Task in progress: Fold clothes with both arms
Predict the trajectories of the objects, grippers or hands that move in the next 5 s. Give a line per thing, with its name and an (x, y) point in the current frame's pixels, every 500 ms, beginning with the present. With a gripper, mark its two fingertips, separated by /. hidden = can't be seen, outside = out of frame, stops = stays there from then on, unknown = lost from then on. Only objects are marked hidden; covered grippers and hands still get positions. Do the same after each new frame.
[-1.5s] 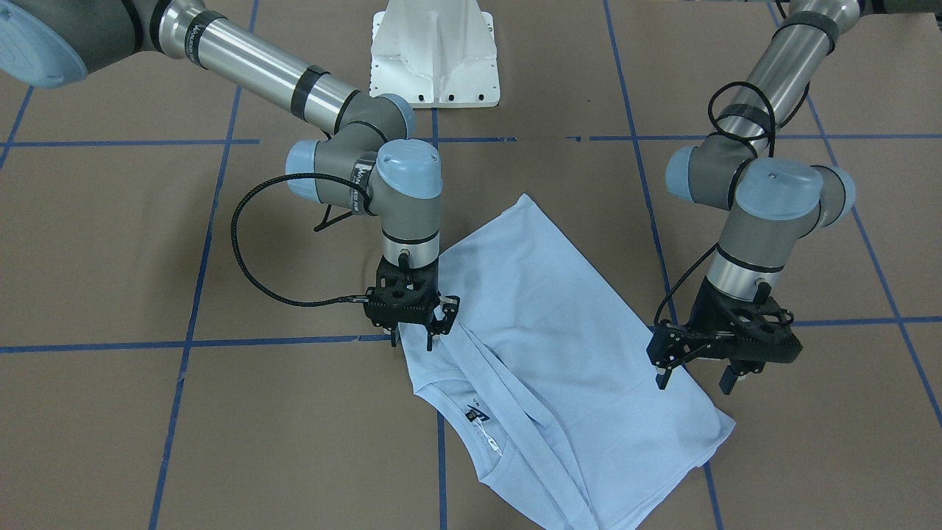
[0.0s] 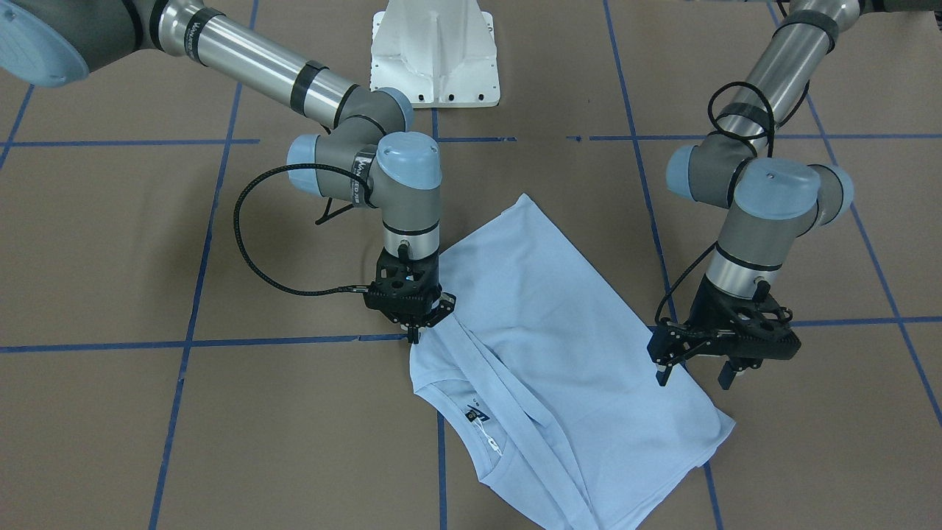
light blue T-shirt: (561, 370) (503, 356) (465, 326) (430, 295) (409, 277) stops
robot's left gripper: (719, 387)/(662, 383) (719, 386)/(662, 383) (720, 386)/(662, 382) (718, 385)/(661, 381) (714, 383)/(656, 379) (710, 382)/(653, 377) (705, 380)/(649, 375) stops
robot's right gripper: (415, 339)/(414, 339) (367, 300)/(366, 300) (339, 216)/(338, 216) (327, 183)/(326, 183) (340, 166)/(316, 169) (360, 135)/(315, 147) (355, 131)/(327, 138) (360, 129)/(335, 136) (363, 133)/(344, 138) (358, 140)/(348, 143) (358, 142)/(357, 143)

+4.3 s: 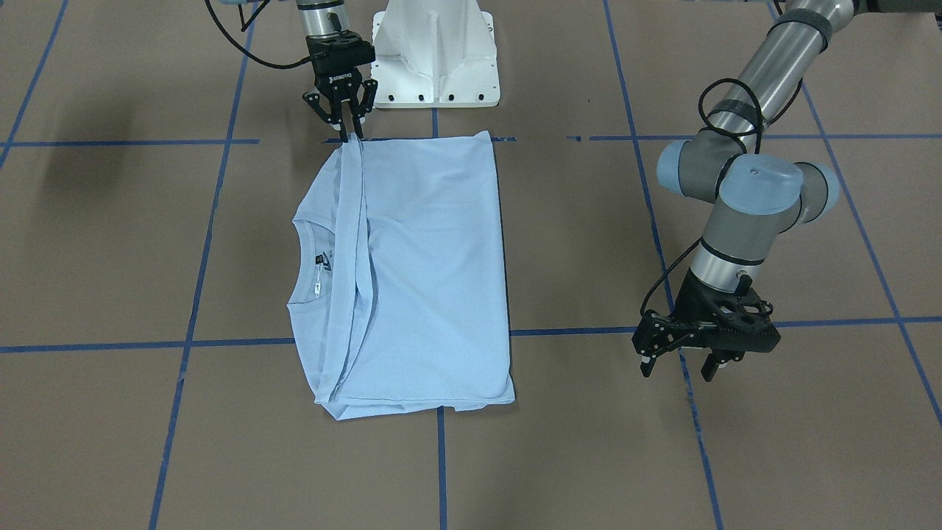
robot's left gripper: (702, 378)/(646, 374) (702, 379)/(646, 374) (702, 378)/(646, 374) (703, 378)/(647, 374) (699, 377)/(643, 372) (696, 376)/(640, 371) (693, 374)/(637, 369) (690, 372)/(635, 368) (689, 372)/(635, 368) (688, 372)/(634, 368) (682, 369)/(627, 364)
robot's right gripper: (360, 138)/(346, 142) (355, 142)/(353, 142) (357, 144)/(356, 144) (325, 146)/(324, 146) (318, 132)/(317, 132) (326, 128)/(315, 129) (349, 135)/(307, 141) (342, 147)/(297, 156) (332, 159)/(286, 168) (305, 179)/(256, 186) (272, 195)/(219, 201)

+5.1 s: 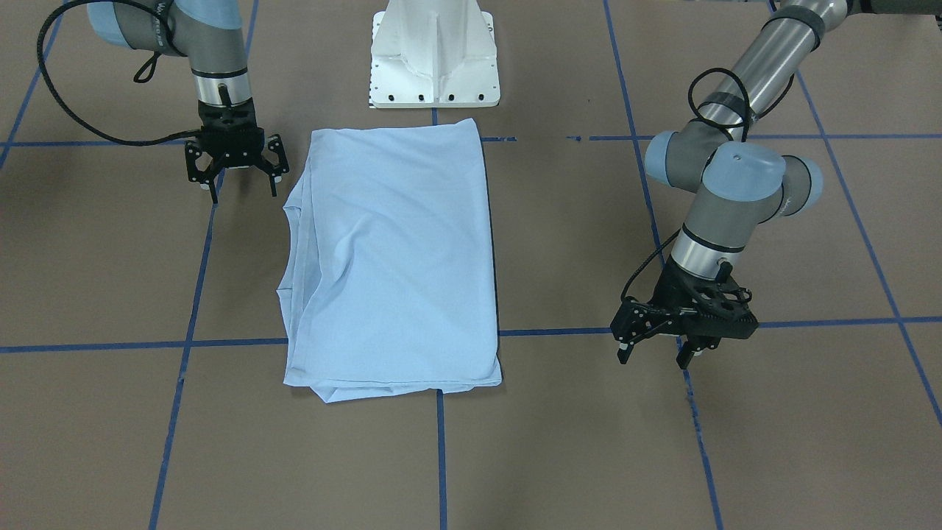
robot's left gripper: (676, 365)/(621, 360) (608, 280)/(561, 272) (555, 183)/(519, 177) (513, 147)/(493, 147) (490, 129)/(470, 130) (479, 133)/(459, 134) (478, 133)/(458, 134) (477, 132)/(458, 132) (475, 132)/(460, 133) (472, 131)/(461, 132) (466, 131)/(465, 131)
robot's right gripper: (273, 196)/(220, 202) (282, 186)/(235, 198) (273, 183)/(234, 192) (272, 190)/(235, 193) (272, 192)/(235, 194) (273, 192)/(236, 194) (274, 191)/(237, 193) (275, 191)/(238, 193) (275, 191)/(238, 193) (276, 191)/(239, 193) (284, 191)/(249, 192)

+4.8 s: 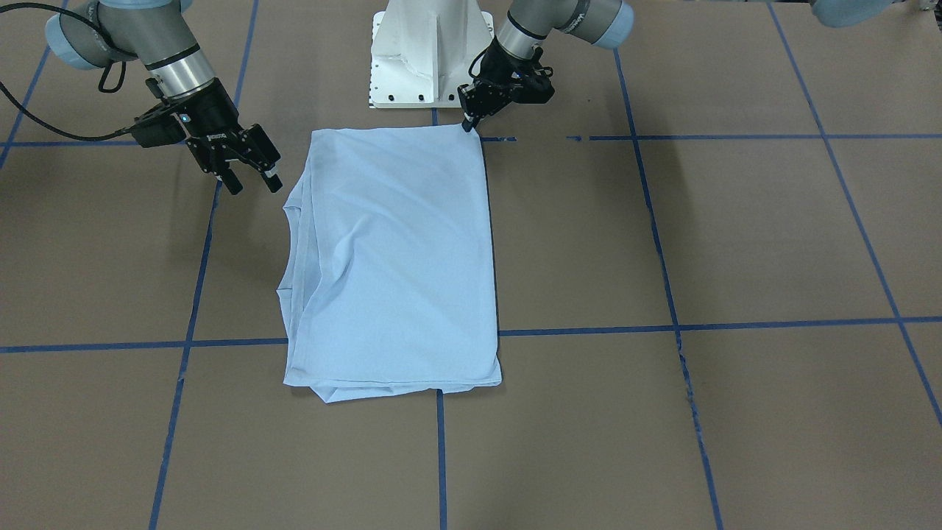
light blue T-shirt: (396, 265) (396, 265) (396, 265) (396, 265) (396, 265) (396, 265) (396, 265) (396, 265) (403, 231) (416, 170) (422, 167)
robot's left gripper: (469, 131)/(462, 131) (465, 130)/(464, 130) (465, 130)/(464, 130) (466, 132)/(466, 132) (467, 133)/(466, 133) (466, 131)/(466, 131) (466, 130)/(465, 130) (464, 130)/(464, 130) (463, 98)/(462, 98) (483, 16)/(483, 16) (491, 34)/(491, 34)
robot's right gripper: (278, 191)/(241, 193) (301, 186)/(269, 182) (349, 161)/(317, 152) (360, 143)/(328, 130) (357, 144)/(325, 130) (355, 148)/(331, 137) (360, 151)/(342, 142) (359, 152)/(356, 150) (366, 130)/(364, 129) (359, 48)/(356, 48) (360, 50)/(358, 49)

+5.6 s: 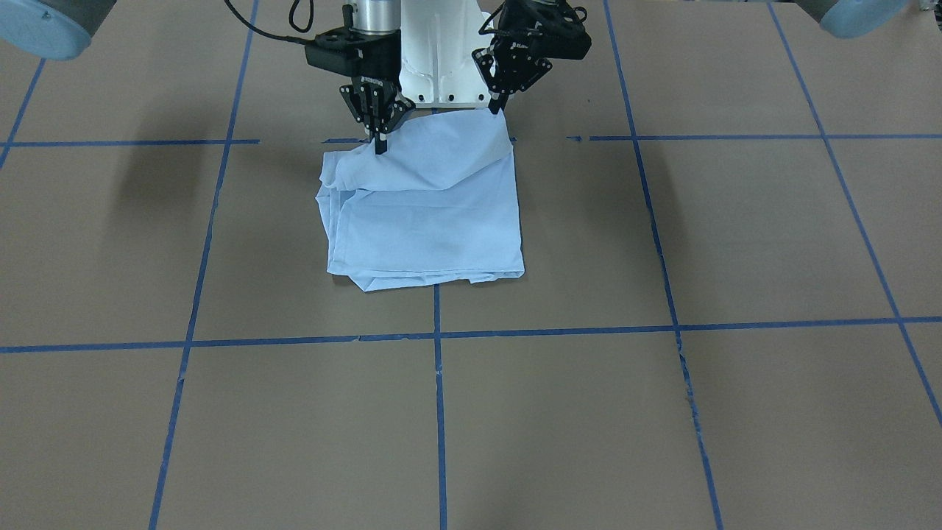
light blue T-shirt: (425, 205) (424, 212) (423, 219) (421, 224) (419, 226) (418, 227) (418, 227) (417, 230) (416, 233) (413, 239) (400, 257)
robot's left gripper: (495, 115)/(494, 115) (503, 173)/(502, 173) (513, 236)/(512, 236) (514, 253)/(513, 253) (507, 251)/(506, 251) (506, 250)/(505, 250) (512, 249)/(499, 250) (525, 230)/(478, 229) stops
robot's right gripper: (380, 155)/(377, 154) (375, 206)/(373, 205) (373, 220)/(371, 219) (376, 229)/(373, 227) (373, 235)/(370, 234) (383, 244)/(380, 243) (392, 257)/(371, 250) (407, 241)/(357, 233) (413, 232)/(364, 227) (382, 284)/(331, 274) (347, 335)/(290, 325)

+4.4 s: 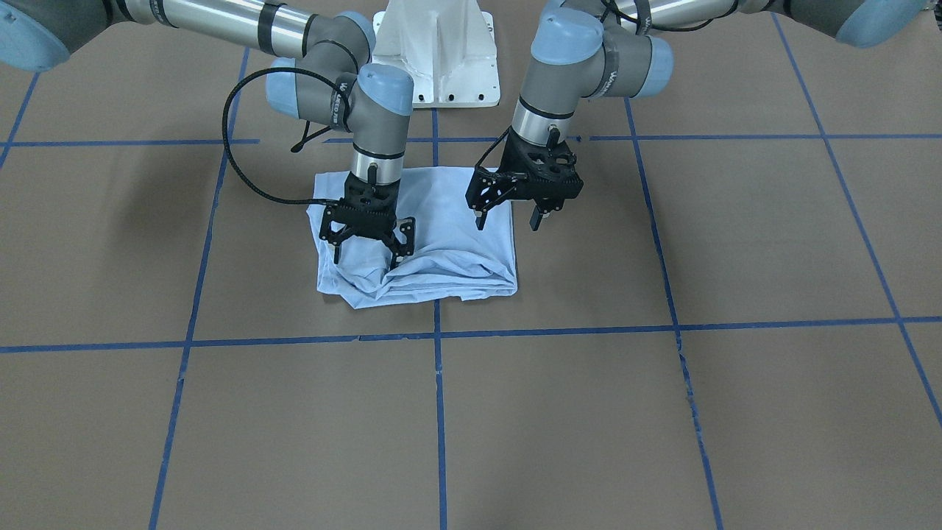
light blue T-shirt: (415, 236) (402, 254) (397, 261) stops
robot's left gripper: (531, 229)/(481, 228) (531, 229)/(481, 228) (527, 240)/(479, 241) (501, 264)/(452, 267) (482, 276)/(433, 279) (507, 314)/(458, 320) (543, 353)/(492, 362) (569, 317)/(514, 318) (675, 244)/(610, 236) (893, 225)/(810, 212) outside
robot's right gripper: (390, 270)/(340, 262) (344, 332)/(288, 321) (358, 333)/(301, 328) (357, 332)/(300, 328) (354, 333)/(296, 329) (354, 333)/(296, 330) (354, 333)/(296, 330) (308, 333)/(245, 333) (112, 289)/(27, 300) outside outside

